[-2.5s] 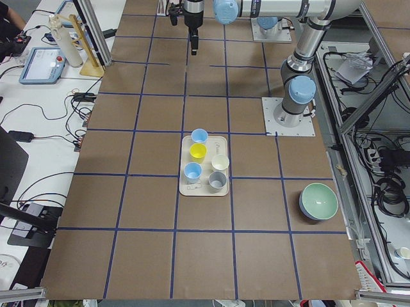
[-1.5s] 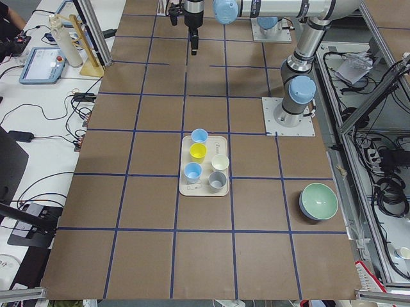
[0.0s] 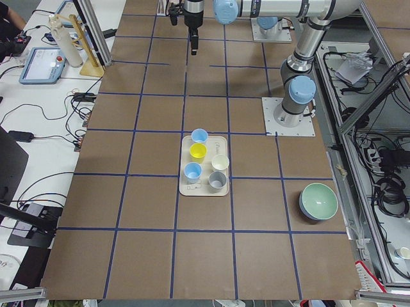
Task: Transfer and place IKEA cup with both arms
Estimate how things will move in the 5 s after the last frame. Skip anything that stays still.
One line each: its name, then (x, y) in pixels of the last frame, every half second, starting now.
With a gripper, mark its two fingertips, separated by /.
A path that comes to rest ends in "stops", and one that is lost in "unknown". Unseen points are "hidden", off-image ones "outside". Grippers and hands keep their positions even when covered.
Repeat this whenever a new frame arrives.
robot's left gripper: (194, 55)/(192, 43) (194, 55)/(192, 43) (194, 55)/(192, 43) (194, 55)/(192, 43) (195, 55)/(192, 42) (195, 58)/(192, 44) (195, 63)/(192, 46) (195, 67)/(192, 47) (192, 55)/(190, 35) (188, 25)/(187, 4) (187, 7)/outside
robot's right gripper: outside outside outside outside outside outside outside outside/(185, 1) outside outside/(191, 2) outside/(191, 2)

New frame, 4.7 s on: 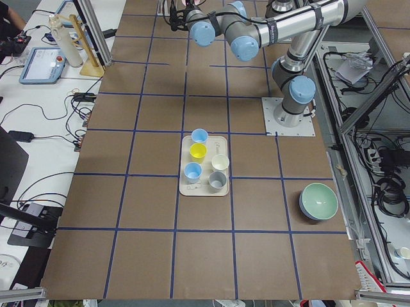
pink cup: (187, 2) hidden hidden hidden hidden hidden hidden (197, 34) (204, 61) (212, 94) (218, 121)
robot's left gripper: (187, 17)/outside (189, 4)/outside (192, 1)/outside outside outside outside outside (195, 15)/(194, 14) (203, 61)/(203, 61) (213, 92)/(212, 91) (219, 118)/(219, 118)
robot's right gripper: outside/(191, 2) outside/(192, 1) outside/(192, 2) outside/(193, 2) outside/(193, 2) outside/(193, 3) outside/(191, 3) outside/(185, 1) outside/(187, 7) (187, 3)/(194, 7) outside

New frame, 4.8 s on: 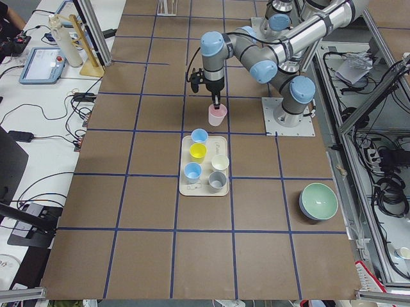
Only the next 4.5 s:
pink cup: (217, 115) (220, 130) (219, 133) (219, 136) (218, 137) stops
robot's left gripper: (218, 111)/(218, 110) (220, 124)/(220, 124) (221, 128)/(221, 127) (218, 132)/(218, 131) (217, 135)/(216, 131) (213, 134)/(212, 121) (203, 103)/(202, 90) (195, 67)/(194, 55) (194, 56)/(193, 44) (193, 56)/(193, 43)
robot's right gripper: (197, 1)/outside outside stops

